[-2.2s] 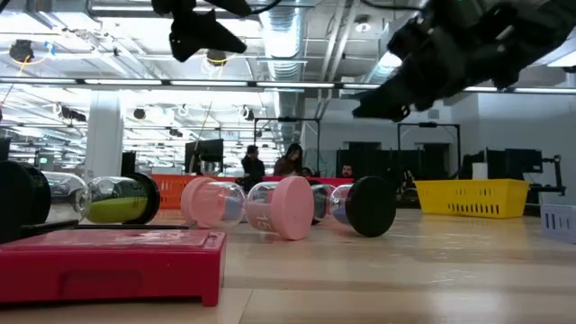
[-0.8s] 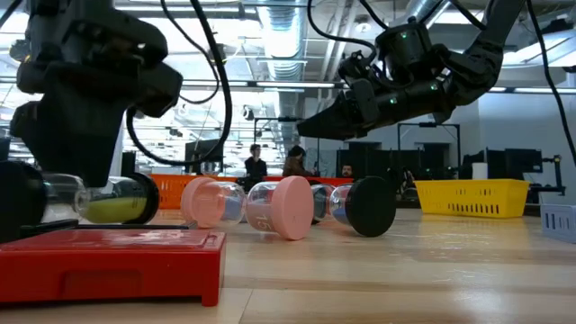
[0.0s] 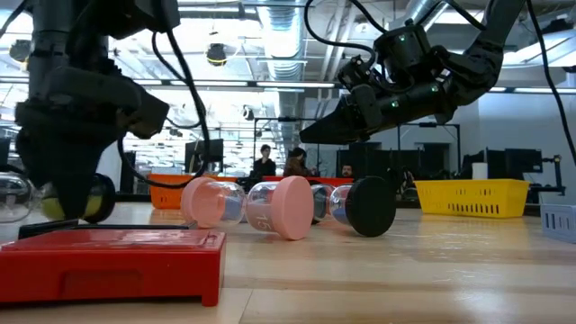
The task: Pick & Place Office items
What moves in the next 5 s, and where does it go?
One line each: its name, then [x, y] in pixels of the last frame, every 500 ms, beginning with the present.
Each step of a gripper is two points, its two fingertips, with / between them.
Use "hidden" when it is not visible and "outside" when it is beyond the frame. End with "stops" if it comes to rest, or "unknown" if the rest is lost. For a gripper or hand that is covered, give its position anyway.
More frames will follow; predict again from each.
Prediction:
black hourglass with yellow sand: [38, 197] [47, 197] [45, 197] [49, 196] [78, 178] [173, 110] [176, 129] [183, 164] [184, 169] [185, 173] [185, 176]
robot's left gripper: [64, 221]/[78, 219] [89, 219]/[107, 218] [89, 219]/[103, 218] [91, 219]/[105, 218] [120, 196]/[132, 192] [189, 100]/[205, 96] [177, 112]/[196, 115] [173, 144]/[194, 147] [168, 151]/[192, 154] [173, 139]/[198, 143] [199, 113]/[219, 109]
robot's right gripper: [299, 136]/[300, 140] [299, 137]/[300, 141] [299, 137]/[300, 142] [299, 137]/[300, 142] [300, 135]/[299, 140] [301, 136]/[299, 141] [303, 142]/[301, 146] [305, 147]/[303, 152] [305, 147]/[303, 152] [309, 155]/[307, 160] [307, 152]/[306, 159]

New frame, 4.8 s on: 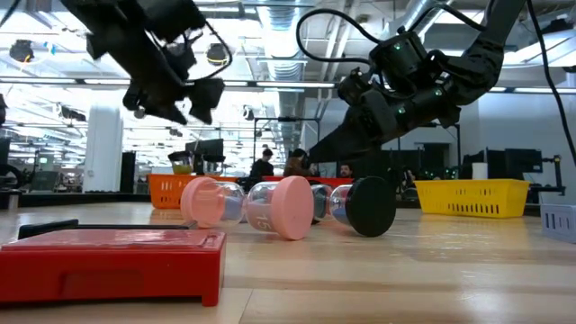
small light blue box: [233, 209] [233, 209] [233, 209] [233, 209] [233, 209] [233, 209] [236, 207] [249, 197] [262, 186] [260, 200] [276, 175]
robot's left gripper: [188, 121]/[211, 122] [210, 117]/[227, 108] [218, 124]/[232, 114] [231, 177]/[240, 175] [234, 192]/[242, 189] [230, 214]/[237, 217] [244, 197]/[253, 198] [260, 161]/[267, 154] [265, 184]/[274, 179] [271, 213]/[283, 215] [278, 181]/[288, 180]
robot's right gripper: [308, 154]/[307, 161] [303, 147]/[302, 154] [313, 149]/[304, 157] [331, 152]/[319, 160] [329, 152]/[318, 160] [329, 152]/[318, 160] [366, 172]/[357, 179] [375, 187]/[367, 191] [375, 185]/[366, 190] [372, 184]/[363, 189] [400, 194]/[390, 199]

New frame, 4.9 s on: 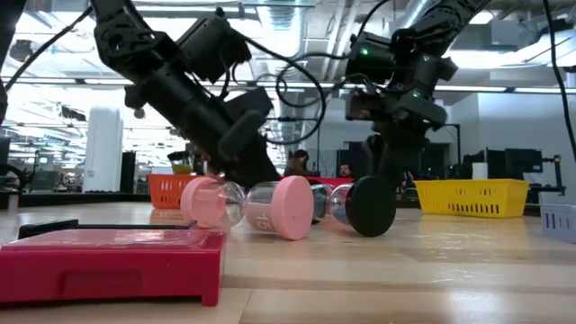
small light blue box: [273, 188] [288, 124] [295, 156] hidden hidden hidden hidden hidden hidden hidden hidden
robot's left gripper: [276, 194]/[285, 193] [282, 129]/[292, 125] [289, 153]/[299, 153] [283, 171]/[295, 172] [287, 136]/[299, 134] [266, 92]/[273, 84] [246, 86]/[250, 77] [244, 84]/[249, 75] [249, 73]/[250, 59] [248, 41]/[236, 11] [184, 106]/[143, 65]
robot's right gripper: [383, 188]/[373, 193] [396, 184]/[389, 189] [349, 113]/[348, 121] [336, 144]/[335, 151] [348, 141]/[345, 155] [345, 138]/[339, 157] [326, 120]/[330, 144] [421, 133]/[414, 153] [474, 117]/[452, 137] [415, 54]/[388, 74] [396, 51]/[374, 73]

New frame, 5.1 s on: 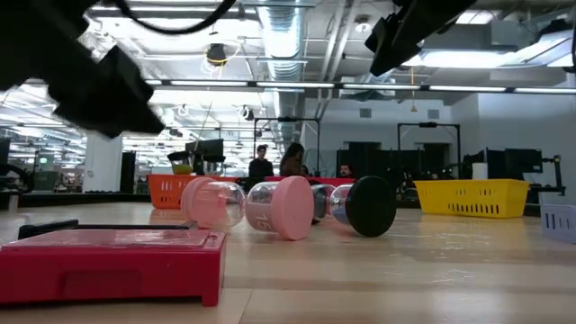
long flat black tool: [104, 232] [104, 232] [133, 232] [199, 134] [248, 91] [263, 102] [265, 109] [268, 109] [272, 106] [272, 106] [296, 125]
robot's left gripper: [167, 131]/[118, 93] [135, 243]/[53, 252] [128, 252]/[73, 266] [182, 157]/[155, 150] [260, 94]/[262, 88] [263, 110]/[267, 109] [265, 109]/[269, 106] [266, 108]/[271, 105] [269, 102]/[274, 100] stops
robot's right gripper: [396, 51]/[375, 73] [395, 51]/[376, 74] [394, 50]/[376, 74] [367, 54]/[358, 73] [339, 32]/[329, 44] [303, 107]/[296, 109] [288, 114]/[285, 112] [282, 113]/[279, 114] [282, 116]/[280, 118] [283, 117]/[280, 118] [290, 125]/[287, 126]

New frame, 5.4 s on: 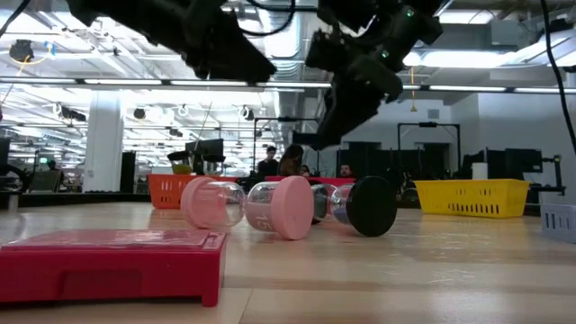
robot's left gripper: [269, 78]/[276, 72] [262, 39]/[268, 26] [262, 38]/[268, 26] [262, 39]/[267, 27] [262, 39]/[267, 27] [262, 39]/[267, 28] [262, 39]/[267, 27] [265, 34]/[268, 19] [261, 14]/outside [254, 90]/[244, 77] [244, 130]/[230, 120]
robot's right gripper: [318, 150]/[315, 150] [391, 180]/[386, 172] [475, 153]/[465, 144] [480, 153]/[475, 143] [479, 171]/[477, 159] [440, 136]/[443, 129] [395, 66]/[388, 77] outside/[384, 13] [348, 57]/[338, 65] [322, 100]/[312, 106] [327, 107]/[318, 114]

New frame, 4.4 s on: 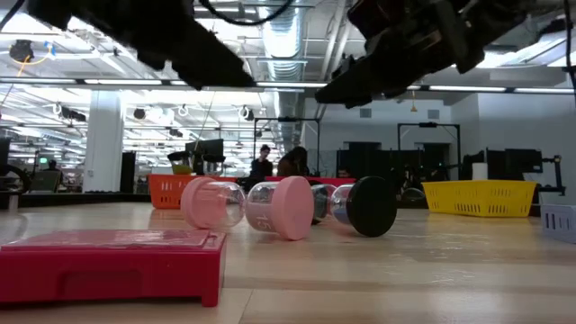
pink hourglass: [248, 206] [248, 206] [248, 206] [248, 205] [235, 159] [212, 117] [186, 132] [178, 148] [171, 158] [164, 168] [161, 175]
robot's left gripper: [254, 82]/[244, 68] [245, 115]/[234, 102] [228, 201]/[208, 206] [224, 214]/[206, 221] [223, 186]/[204, 189] [197, 103]/[184, 110] [183, 110]/[173, 124] [176, 128]/[166, 139] [161, 141]/[152, 149] [156, 156]/[148, 163] [157, 152]/[149, 162]
robot's right gripper: [326, 92]/[316, 99] [324, 107]/[315, 115] [329, 110]/[320, 117] [332, 113]/[322, 121] [347, 128]/[336, 134] [350, 132]/[340, 137] [348, 130]/[338, 135] stops

